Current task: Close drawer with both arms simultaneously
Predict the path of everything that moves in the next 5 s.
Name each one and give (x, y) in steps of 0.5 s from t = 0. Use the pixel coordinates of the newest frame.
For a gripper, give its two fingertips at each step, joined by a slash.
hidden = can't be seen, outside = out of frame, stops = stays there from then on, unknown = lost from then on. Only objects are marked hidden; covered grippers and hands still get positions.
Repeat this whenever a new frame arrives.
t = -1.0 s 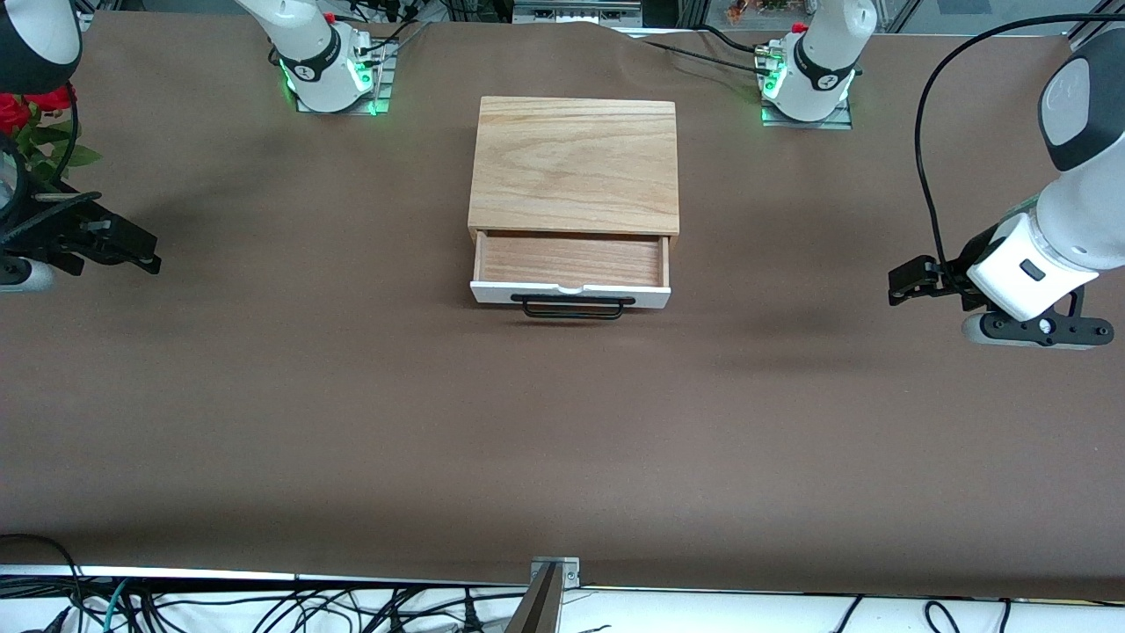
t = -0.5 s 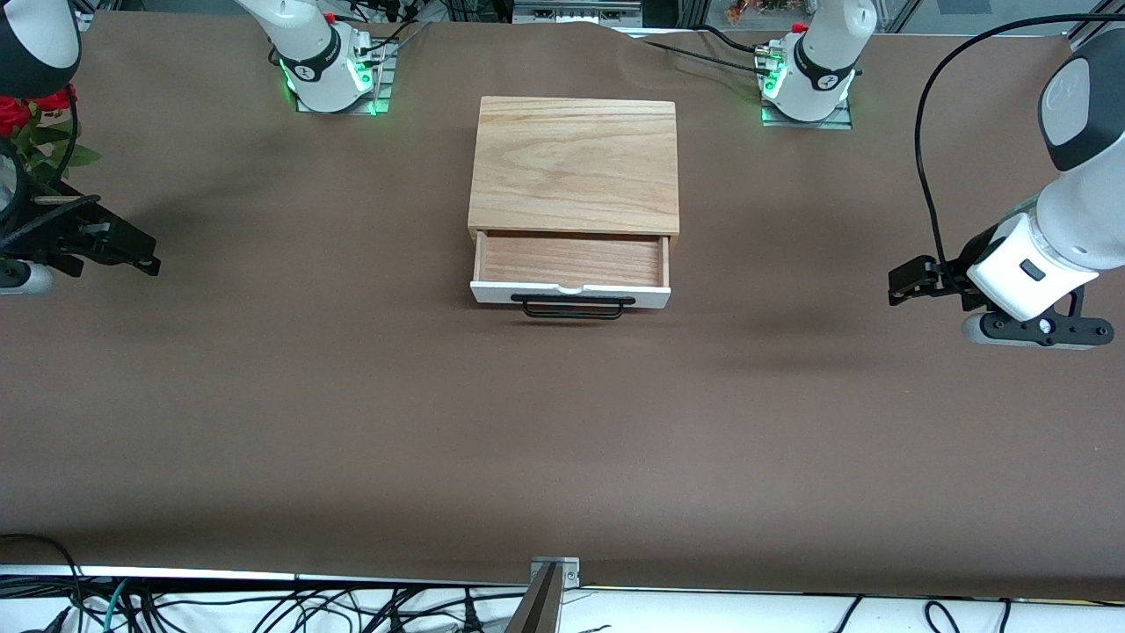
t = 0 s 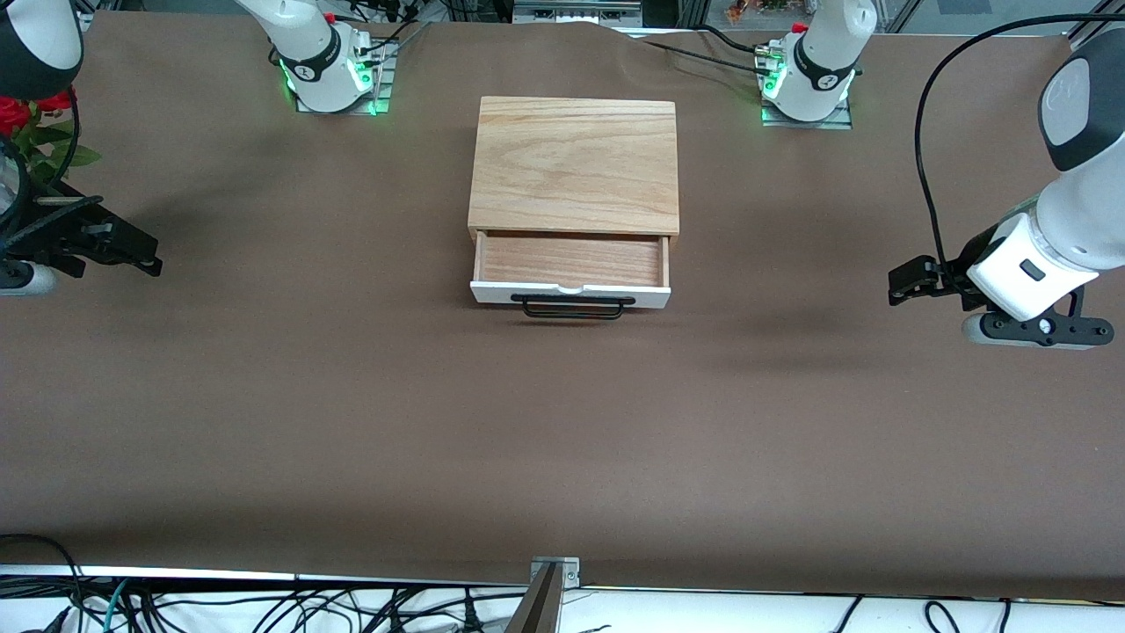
robot's left gripper: (891, 298)/(959, 302) (891, 298)/(959, 302) (891, 298)/(959, 302) (891, 298)/(959, 302) (891, 298)/(959, 302) (809, 299)/(870, 310) (726, 331)/(777, 343) (649, 350)/(695, 362) (603, 313)/(648, 328) (594, 298)/(637, 311) (595, 296)/(637, 309)
robot's right gripper: (86, 273)/(157, 271) (86, 273)/(157, 272) (86, 273)/(157, 272) (86, 273)/(157, 272) (93, 275)/(162, 274) (188, 318)/(248, 312) (330, 364)/(384, 350) (421, 378)/(470, 362) (460, 366)/(506, 349) (477, 341)/(522, 322) (488, 321)/(533, 305)

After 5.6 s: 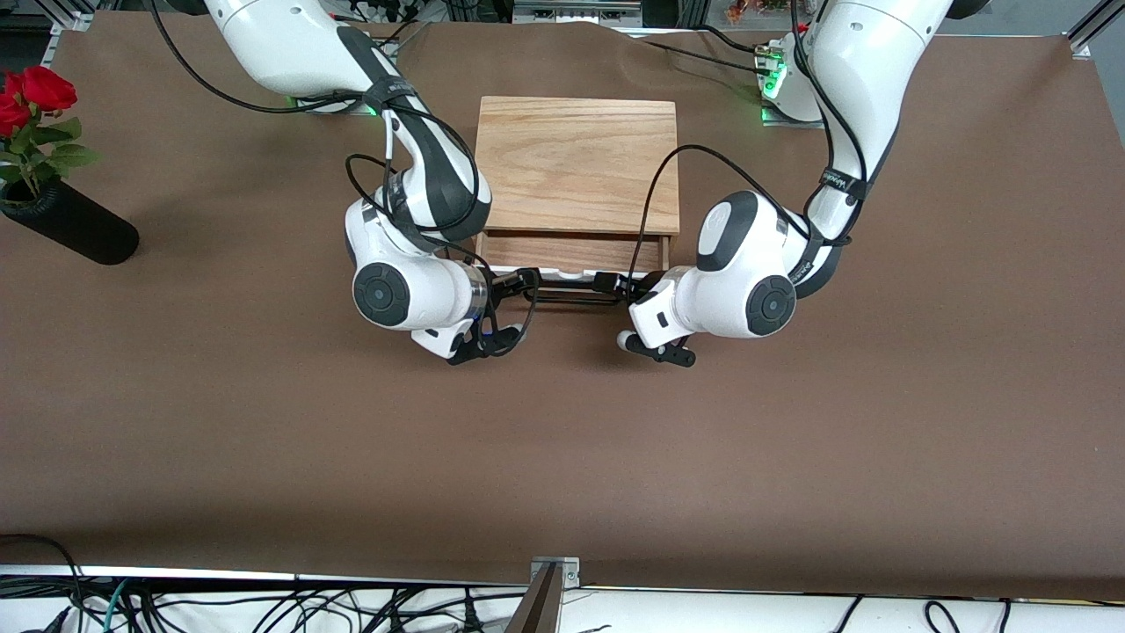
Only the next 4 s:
white-fronted wooden drawer: (571, 229) (573, 211) (573, 198) stops
robot's left gripper: (595, 284)/(638, 298) (597, 271)/(639, 285) (602, 252)/(643, 266) (605, 242)/(646, 257) (616, 246)/(659, 263) (707, 296)/(759, 313) (793, 334)/(855, 347) (896, 278)/(971, 285) (914, 257)/(986, 261)
robot's right gripper: (490, 299)/(534, 282) (495, 280)/(539, 262) (497, 265)/(541, 245) (503, 258)/(546, 238) (503, 266)/(547, 245) (429, 314)/(482, 293) (265, 350)/(325, 347) (174, 343)/(240, 344) (92, 310)/(165, 312)

